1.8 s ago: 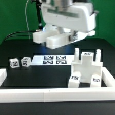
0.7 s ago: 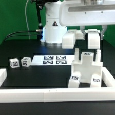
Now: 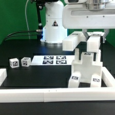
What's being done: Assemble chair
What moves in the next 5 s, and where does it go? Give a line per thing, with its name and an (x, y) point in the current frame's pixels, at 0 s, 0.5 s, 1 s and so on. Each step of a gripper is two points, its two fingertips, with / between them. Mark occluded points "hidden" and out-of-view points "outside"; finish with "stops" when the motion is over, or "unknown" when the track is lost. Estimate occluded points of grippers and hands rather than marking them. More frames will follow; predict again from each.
white chair backrest: (83, 40) (84, 42) (87, 43) (86, 47) (85, 50) (84, 56) (83, 58) stops
white chair seat with legs: (86, 70) (86, 70) (86, 70) (85, 71) (85, 71) (83, 71) (83, 72) stops
gripper: (91, 42)/(100, 42) (92, 44)/(101, 44) (95, 46)/(104, 46) (94, 48)/(103, 49) (93, 53)/(102, 54) (88, 54)/(104, 54) (84, 56)/(105, 55) (83, 47)/(104, 47) (82, 42)/(103, 42) (81, 42)/(102, 42) (66, 38)/(86, 37)

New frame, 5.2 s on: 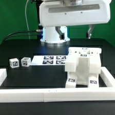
gripper: (65, 39)/(86, 38) (53, 42)/(72, 40) (42, 45)/(61, 42) (35, 46)/(53, 43) (33, 48)/(49, 46) (30, 48)/(43, 49) (30, 49)/(38, 53) (22, 54)/(27, 59) (23, 55)/(27, 60) (25, 57)/(28, 62) (23, 58)/(25, 64)

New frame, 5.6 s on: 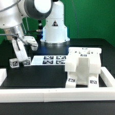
white cube nut with markers: (27, 61) (29, 62) (32, 63) (34, 63) (34, 64) (34, 64) (34, 64) (34, 64) (34, 64) (35, 61) (40, 54)
gripper: (24, 60)/(25, 63) (28, 62)/(30, 64) (30, 63)/(33, 64) (29, 64)/(35, 64) (29, 65)/(37, 64) (27, 63)/(42, 62) (25, 62)/(40, 61) (24, 62)/(38, 62) (28, 63)/(42, 63) (31, 63)/(38, 63) (34, 55)/(41, 55)

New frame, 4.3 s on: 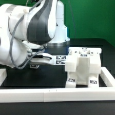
white cube nut with markers: (35, 64) (36, 57) (45, 50) (54, 42) (65, 35) (66, 37) (90, 39) (92, 41) (94, 44) (96, 47) (97, 49)
gripper: (31, 63)/(38, 63) (33, 56)/(40, 56) (33, 56)/(40, 55) (43, 43)/(51, 42) (61, 35)/(70, 35) (64, 37)/(73, 37) (84, 39)/(93, 38) (89, 42)/(98, 41) (92, 44)/(101, 43) (91, 47)/(100, 46) (93, 49)/(102, 48)

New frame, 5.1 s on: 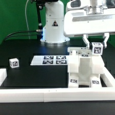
white chair backrest: (85, 58) (85, 58) (85, 58) (85, 58) (85, 58) (87, 58) (88, 59) (90, 59) stops
white chair seat with legs: (85, 72) (85, 72) (85, 72) (85, 72) (85, 72) (86, 72) (88, 73) (90, 73) stops
white cube nut with markers: (97, 49) (97, 49) (97, 49) (97, 49) (97, 49) (98, 49) (98, 48) (100, 48) (101, 49) stops
gripper: (93, 49)/(102, 48) (88, 49)/(107, 48) (86, 47)/(107, 46) (89, 42)/(111, 42) (85, 48)/(107, 48) (89, 50)/(105, 50) (94, 49)/(103, 51) (98, 49)/(104, 51) (97, 48)/(107, 51) (94, 47)/outside (90, 50)/(111, 49)

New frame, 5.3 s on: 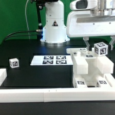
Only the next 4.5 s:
white chair backrest: (90, 59) (92, 59) (93, 59) (92, 59) (92, 59) (92, 59) (92, 59) (93, 59) (93, 58) (92, 59)
white chair seat with legs: (90, 73) (92, 73) stops
white cube nut with markers: (101, 49) (102, 49) (102, 49) (102, 49) (102, 49) (103, 49) (103, 49) (104, 49) stops
gripper: (91, 51)/(109, 50) (98, 50)/(107, 51) (101, 49)/(107, 51) (99, 49)/(109, 52) (95, 50)/outside (95, 50)/outside (100, 49)/(111, 48) (101, 48)/(111, 49) (101, 48)/(108, 50) (99, 47)/(111, 50)

